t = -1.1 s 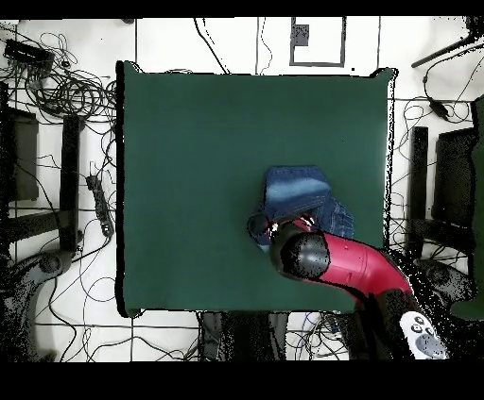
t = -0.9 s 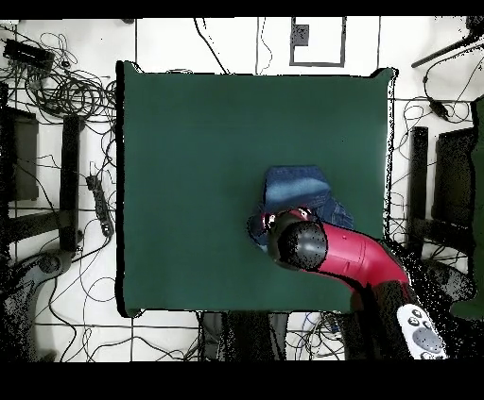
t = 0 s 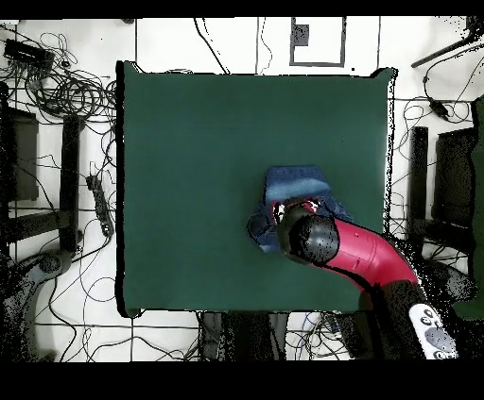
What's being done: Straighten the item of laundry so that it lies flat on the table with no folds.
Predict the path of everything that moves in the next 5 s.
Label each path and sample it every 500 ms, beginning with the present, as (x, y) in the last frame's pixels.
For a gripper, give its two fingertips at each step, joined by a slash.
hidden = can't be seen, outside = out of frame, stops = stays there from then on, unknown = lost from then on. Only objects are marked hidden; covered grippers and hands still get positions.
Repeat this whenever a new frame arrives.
gripper: (286, 203)/(302, 202) (292, 198)/(308, 198) (286, 189)/(301, 191) (289, 187)/(305, 192) (293, 193)/(308, 201) (313, 199)/(326, 209) (314, 206)/(327, 215) (281, 206)/(295, 213) (286, 207)/(300, 215) (299, 217)/(312, 225) (292, 217)/(305, 224)

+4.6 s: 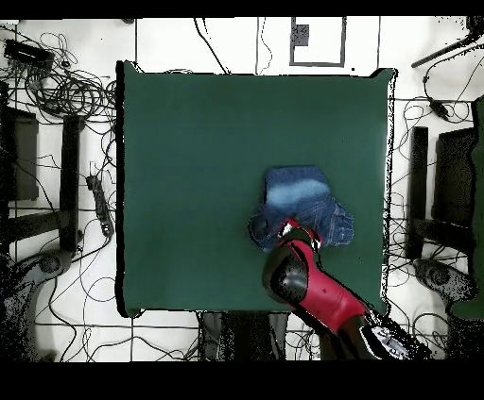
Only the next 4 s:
gripper: (297, 218)/(310, 225) (291, 216)/(304, 223) (275, 214)/(289, 220) (279, 216)/(279, 216) (276, 216)/(277, 217) (262, 210)/(276, 216) (250, 205)/(263, 210) (240, 203)/(253, 208) (213, 201)/(226, 205)

